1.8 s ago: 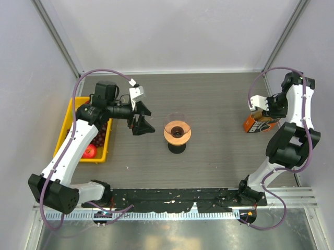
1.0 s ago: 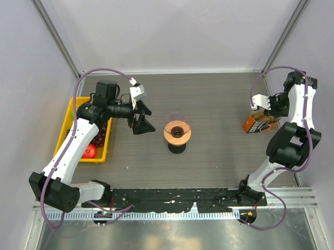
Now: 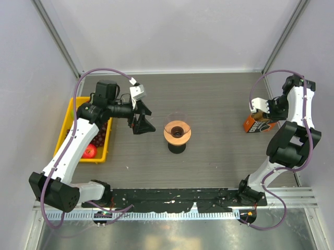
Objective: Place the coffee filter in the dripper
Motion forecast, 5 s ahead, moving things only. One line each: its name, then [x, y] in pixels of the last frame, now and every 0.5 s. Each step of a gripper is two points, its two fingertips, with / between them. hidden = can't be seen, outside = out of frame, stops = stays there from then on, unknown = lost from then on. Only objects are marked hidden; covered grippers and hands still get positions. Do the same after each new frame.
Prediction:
brown paper coffee filter: [262, 120] [265, 117] [269, 114] [274, 112] [273, 101] [241, 93] [208, 85] [196, 96] [194, 103] [175, 128] [178, 129]
robot's left gripper: [152, 114]/[156, 129] [152, 113]/[156, 128] [152, 113]/[157, 128] [152, 112]/[157, 126] [150, 103]/[157, 118] [146, 78]/[156, 90] [174, 71]/[183, 87] [187, 80]/[189, 104] [190, 103]/[190, 103] [173, 125]/[173, 126] [181, 130]/[181, 130]
robot's right gripper: [273, 121]/[273, 117] [275, 116]/[275, 116] [281, 108]/[281, 108] [287, 104]/[287, 104] [287, 90]/[287, 90] [252, 75]/[252, 74] [219, 82]/[219, 82] [211, 94]/[211, 94] [206, 105]/[206, 104] [200, 115]/[203, 101] [187, 117]/[185, 112]

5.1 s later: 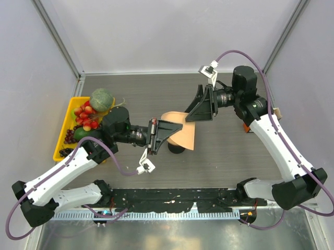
brown paper coffee filter: [180, 129] [183, 107] [186, 80] [181, 86] [179, 96] [180, 106] [178, 106] [178, 102] [178, 108] [176, 116] [175, 120]
robot's left gripper: [182, 128]/[182, 128] [177, 108]/[174, 123] [146, 70]/[159, 92] [173, 83]/[175, 90] [176, 98]/[176, 98] [175, 110]/[175, 110] [175, 108]/[175, 108] [169, 102]/[173, 108] [156, 105]/[157, 115] [163, 113]/[164, 117] [166, 113]/[166, 117]
robot's right gripper: [186, 120]/[183, 115] [187, 110]/[187, 110] [196, 78]/[196, 78] [188, 83]/[188, 82] [189, 96]/[191, 81] [177, 102]/[177, 91] [174, 96]/[174, 96] [178, 95]/[178, 95] [181, 108]/[181, 108] [177, 115]/[177, 115] [176, 117]/[176, 116]

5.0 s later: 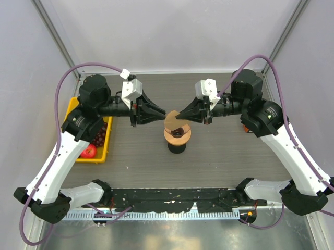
brown paper coffee filter: [175, 120] [175, 120] [176, 120] [176, 120] [176, 121] [175, 124] [174, 124] [171, 120] [171, 115] stops
robot's left gripper: [166, 113]/[166, 117] [166, 111]/[166, 118] [167, 113]/[167, 120] [168, 116]/[168, 120] [167, 118]/[167, 119] [167, 120]/[167, 122] [168, 117]/[168, 123] [171, 117]/[171, 125] [172, 116]/[173, 117] [169, 113]/[169, 113] [169, 116]/[169, 118]
robot's right gripper: [176, 117]/[176, 116] [176, 117]/[176, 116] [176, 116]/[176, 115] [176, 117]/[176, 117] [176, 120]/[176, 119] [176, 122]/[176, 121] [175, 121]/[175, 121] [172, 114]/[172, 114] [173, 111]/[173, 110] [178, 119]/[178, 108] [177, 113]/[177, 113]

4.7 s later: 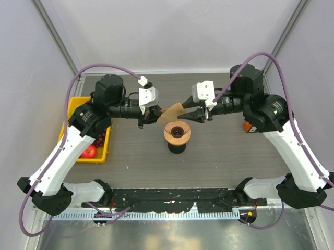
brown paper coffee filter: [171, 114] [171, 112] [166, 105] [161, 100] [161, 100] [163, 98] [165, 102] [163, 104] [160, 101] [160, 99] [160, 102]
robot's left gripper: [170, 117]/[170, 118] [165, 108]/[168, 117] [161, 100]/[166, 104] [164, 100]/[166, 100] [165, 99]/[165, 99] [162, 94]/[165, 96] [162, 102]/[163, 103] [165, 101]/[165, 101] [159, 98]/[159, 98] [157, 94]/[158, 94] [158, 95]/[158, 96]
robot's right gripper: [178, 117]/[177, 109] [176, 112]/[176, 112] [173, 104]/[173, 104] [171, 104]/[171, 104] [171, 101]/[171, 101] [173, 100]/[173, 99] [177, 102]/[177, 102] [176, 106]/[176, 105] [176, 116]/[182, 93] [166, 102]/[175, 83] [164, 101]/[171, 87]

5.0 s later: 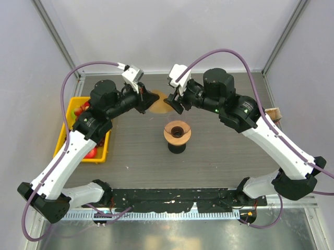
brown paper coffee filter: [160, 102] [164, 98] [165, 98] [165, 100] [163, 97] [161, 96] [159, 87] [160, 82] [163, 80] [165, 80] [170, 87]
robot's left gripper: [159, 96]/[159, 96] [158, 97]/[163, 100] [158, 98]/[160, 98] [155, 95]/[162, 99] [157, 90]/[163, 93] [160, 91]/[160, 91] [156, 78]/[157, 78] [158, 75]/[158, 75] [160, 74]/[160, 74] [160, 76]/[161, 77] [159, 82]/[167, 85]
robot's right gripper: [164, 100]/[171, 86] [166, 90]/[166, 90] [168, 85]/[168, 85] [164, 89]/[164, 89] [162, 90]/[162, 90] [163, 88]/[163, 88] [164, 80]/[179, 69] [168, 75]/[183, 68] [170, 77]/[176, 73] [173, 75]/[173, 75] [172, 78]/[172, 78]

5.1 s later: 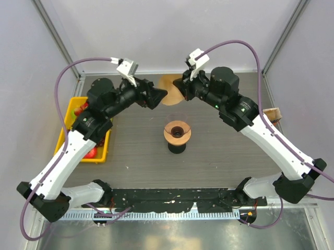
brown paper coffee filter: [171, 89] [179, 114] [175, 130] [175, 132] [175, 133] [176, 128] [177, 119] [177, 123] [176, 120] [174, 119] [171, 102]
robot's left gripper: [153, 83]/[166, 90] [145, 97]/[151, 118] [160, 112]/[161, 130] [163, 120]/[162, 126] [163, 124]/[163, 124] [165, 121]/[165, 121] [165, 122]/[165, 122] [164, 115]/[166, 126] [169, 117]/[170, 126] [168, 124]/[168, 124] [165, 109]/[165, 110]
robot's right gripper: [174, 82]/[175, 81] [177, 105]/[177, 104] [170, 121]/[170, 121] [170, 122]/[170, 122] [172, 125]/[171, 113] [168, 120]/[171, 103] [174, 117]/[175, 108] [175, 116]/[175, 116] [172, 117]/[172, 117] [173, 122]/[173, 113] [180, 120]/[183, 95]

